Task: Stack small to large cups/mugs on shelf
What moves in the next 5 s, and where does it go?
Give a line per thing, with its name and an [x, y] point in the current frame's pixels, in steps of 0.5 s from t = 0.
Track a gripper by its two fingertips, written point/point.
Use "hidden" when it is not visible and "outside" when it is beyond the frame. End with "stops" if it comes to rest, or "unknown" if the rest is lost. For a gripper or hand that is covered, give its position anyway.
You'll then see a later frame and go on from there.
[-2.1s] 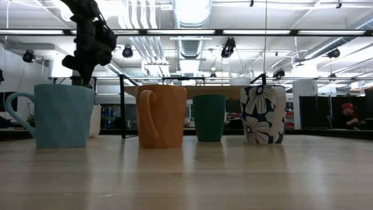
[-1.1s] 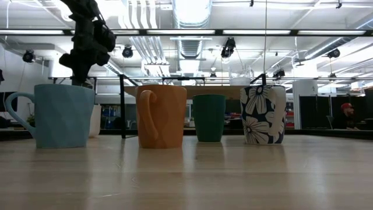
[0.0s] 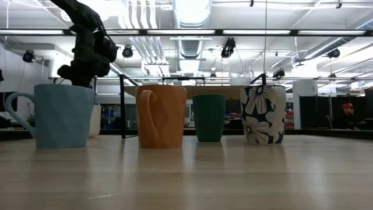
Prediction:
white cup: [85, 121] [85, 121] [85, 121] [85, 121] [86, 121] [87, 121] [86, 118] [86, 101] [93, 84] [109, 65] [124, 53]
robot's left gripper: [83, 98]/[86, 97] [83, 103]/[86, 102] [83, 104]/[87, 104] [80, 110]/[84, 109] [81, 114]/[83, 114] [82, 114]/[82, 114] [79, 113]/[79, 113] [81, 99]/[81, 99] [86, 78]/[86, 78] [98, 65]/[98, 65] [113, 48]/[113, 48]

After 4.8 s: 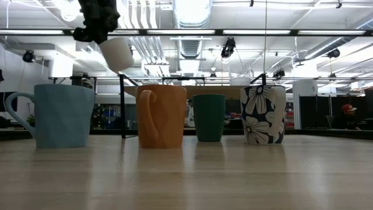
white cup: [117, 54] [135, 51] [153, 49] [170, 49] [184, 49] [188, 53] [185, 61] [182, 70] stops
robot's left gripper: [106, 53]/[106, 53] [124, 48]/[124, 48] [143, 48]/[143, 48] [157, 53]/[157, 53] [173, 46]/[173, 46] [177, 58]/[177, 58] [170, 66]/[170, 66] [173, 65]/[173, 65] [172, 66]/[172, 66] [174, 65]/[176, 64] [179, 60]/[182, 59]

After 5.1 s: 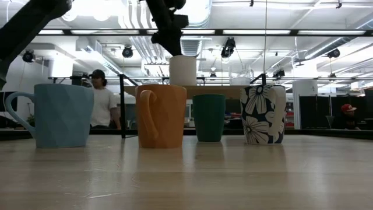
robot's left gripper: [177, 57]/[180, 56] [147, 16]/[150, 15] [127, 0]/[127, 0] [116, 17]/[116, 17] [117, 44]/[117, 44] [124, 50]/[124, 50] [134, 26]/[134, 26] outside outside [96, 59]/[96, 59] [82, 71]/[82, 71]
robot's right gripper: outside outside outside outside outside outside outside outside outside [257, 21]/[259, 21] [265, 45]/[267, 45]

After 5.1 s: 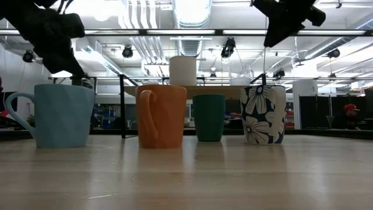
orange mug: [161, 116] [161, 116] [161, 116] [161, 116] [161, 116] [161, 116] [161, 116] [161, 116] [161, 116] [159, 100] [153, 68]
robot's left gripper: [83, 70]/[83, 70] [85, 62]/[85, 62] [83, 56]/[83, 56] [81, 69]/[81, 69] [85, 58]/[85, 58] [87, 52]/[87, 52] stops
robot's right gripper: [265, 47]/[268, 47] [274, 62]/[277, 62] [221, 43]/[223, 46] [212, 13]/[212, 18] [191, 28]/[190, 37] [197, 48]/[192, 53] [185, 68]/[178, 71] [184, 77]/[177, 79] [180, 98]/[174, 98] [174, 104]/[173, 104] [164, 54]/[164, 54]

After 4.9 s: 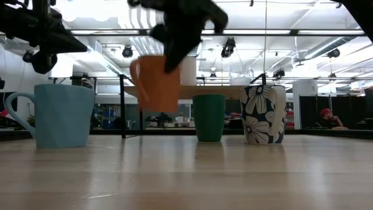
white cup: [183, 72] [183, 72] [183, 72] [182, 72] [182, 72] [181, 72] [177, 72] stops
orange mug: [157, 83] [178, 58] [201, 52] [206, 61] [208, 66] [209, 71] [205, 72] stops
robot's left gripper: [86, 51]/[86, 50] [86, 51]/[86, 50] [86, 51]/[86, 50] [86, 50]/[86, 50] [86, 51]/[86, 50] [86, 50]/[86, 50] [86, 50]/[86, 50] [86, 51]/[86, 50] [86, 51]/[86, 50] [86, 51]/[86, 51] [77, 60]/[77, 60]
robot's right gripper: [168, 70]/[168, 70] [184, 32]/[184, 32] [205, 44]/[205, 44] [209, 53]/[209, 53] [211, 59]/[211, 59] [213, 66]/[213, 66] [207, 68]/[207, 68] [204, 68]/[204, 68] [206, 68]/[205, 69] [206, 50]/[206, 51] outside

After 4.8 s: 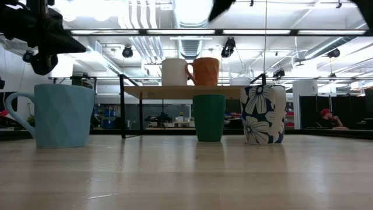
robot's left gripper: [85, 51]/[85, 51] [48, 67]/[48, 67] [40, 52]/[40, 52] [41, 81]/[41, 80] [65, 72]/[64, 65] [71, 91]/[71, 86] [75, 99]/[75, 95] [75, 94]/[75, 90] [71, 94]/[71, 91] [71, 95]/[71, 92] [74, 111]/[74, 109]
robot's right gripper: [209, 20]/[209, 22] outside outside outside outside outside stops

